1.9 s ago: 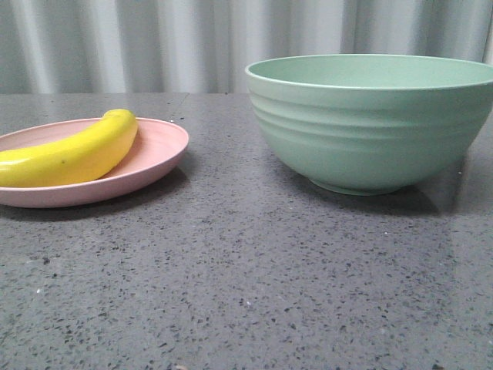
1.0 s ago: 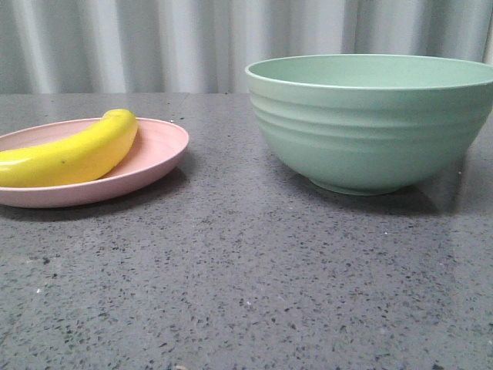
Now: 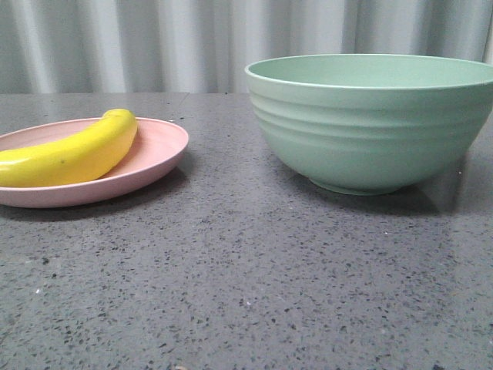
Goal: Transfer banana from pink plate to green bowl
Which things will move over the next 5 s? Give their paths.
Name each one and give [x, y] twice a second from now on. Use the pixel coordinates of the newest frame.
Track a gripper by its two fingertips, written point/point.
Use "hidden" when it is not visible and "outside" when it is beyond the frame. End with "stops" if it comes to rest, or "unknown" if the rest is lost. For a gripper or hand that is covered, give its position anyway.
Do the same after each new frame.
yellow banana: [71, 153] [71, 153] [71, 153] [71, 153] [71, 153] [71, 153] [71, 153] [60, 151] [77, 103] [149, 30] [176, 16]
left gripper: outside outside outside outside outside outside [79, 160]/[19, 153] [81, 166]/[34, 155] [115, 122]/[77, 109] [204, 47]/[172, 35] [237, 33]/[207, 20]

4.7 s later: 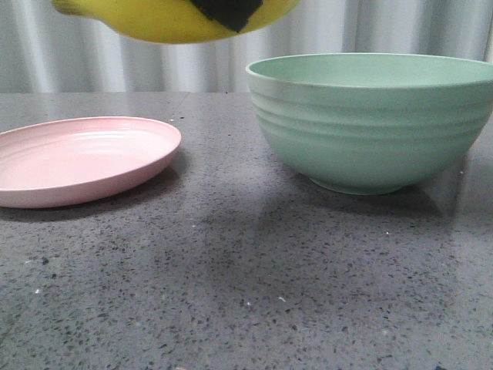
yellow banana: [181, 12] [173, 19] [241, 32] [310, 45] [345, 71] [347, 94] [352, 97] stops
left gripper: [243, 28]/[212, 15] [233, 37]/[204, 23] [226, 25]/[189, 14] [218, 12]/[174, 5] [213, 4]/[166, 0] outside outside outside outside outside outside

